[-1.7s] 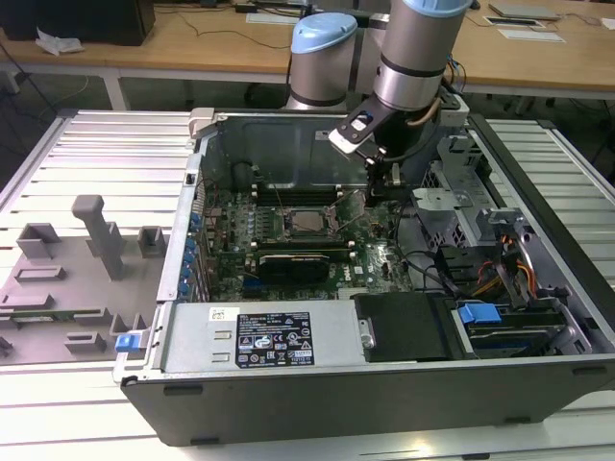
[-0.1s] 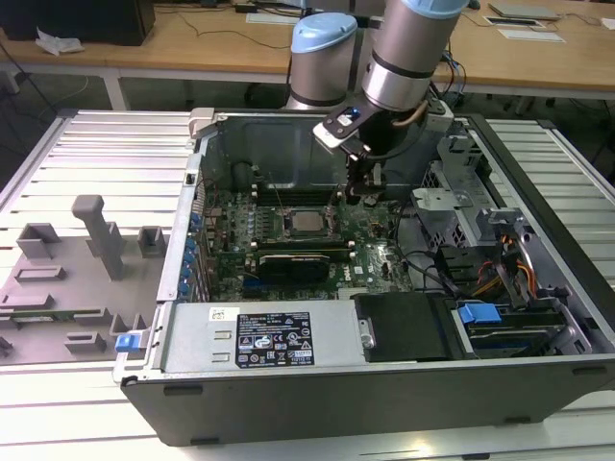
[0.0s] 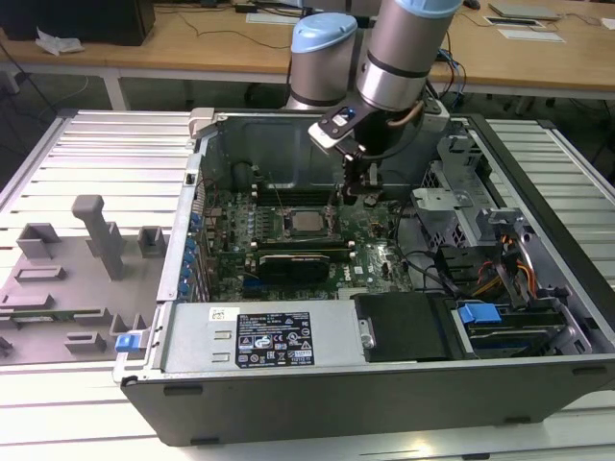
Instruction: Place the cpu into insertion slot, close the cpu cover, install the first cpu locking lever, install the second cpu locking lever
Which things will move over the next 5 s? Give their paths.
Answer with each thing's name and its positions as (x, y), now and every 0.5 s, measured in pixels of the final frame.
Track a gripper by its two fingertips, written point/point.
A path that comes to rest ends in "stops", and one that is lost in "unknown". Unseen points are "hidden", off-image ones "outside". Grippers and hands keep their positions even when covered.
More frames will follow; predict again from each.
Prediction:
metal CPU socket cover: (331, 208) (324, 210) (316, 216) (309, 222) stops
CPU locking lever: (332, 218) (326, 220) (319, 224) (312, 229) stops
gripper: (347, 204)/(347, 203) (340, 204)/(340, 203) (338, 204)/(338, 203) (338, 204)/(338, 204) (335, 206)/(335, 205) (327, 208)/(327, 208) (311, 213)/(311, 213) (305, 214)/(305, 214) stops

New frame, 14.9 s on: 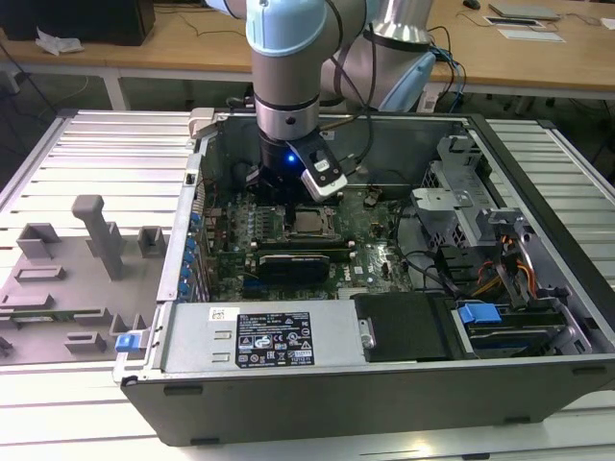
gripper: (291, 218)/(290, 218) (291, 219)/(290, 219) (294, 219)/(294, 219) (295, 217)/(295, 217) (296, 217)/(296, 217) (299, 222)/(298, 222) stops

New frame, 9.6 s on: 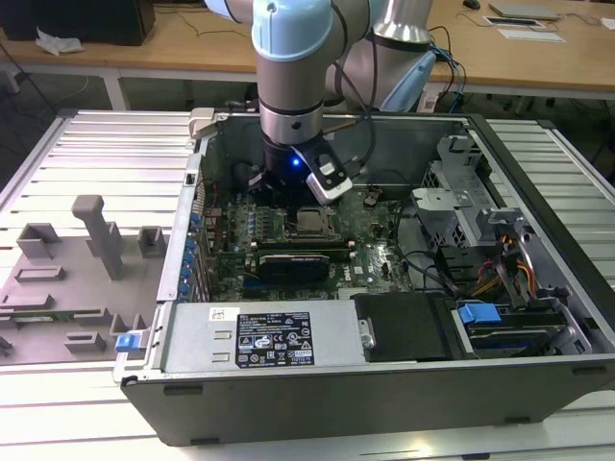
gripper: (292, 221)/(292, 221) (293, 218)/(292, 219) (303, 220)/(303, 220) (309, 220)/(308, 220) (309, 212)/(309, 212) (310, 209)/(310, 209) (310, 209)/(310, 209) (310, 209)/(310, 209) (310, 209)/(310, 209) (307, 209)/(307, 209) (292, 209)/(291, 209)

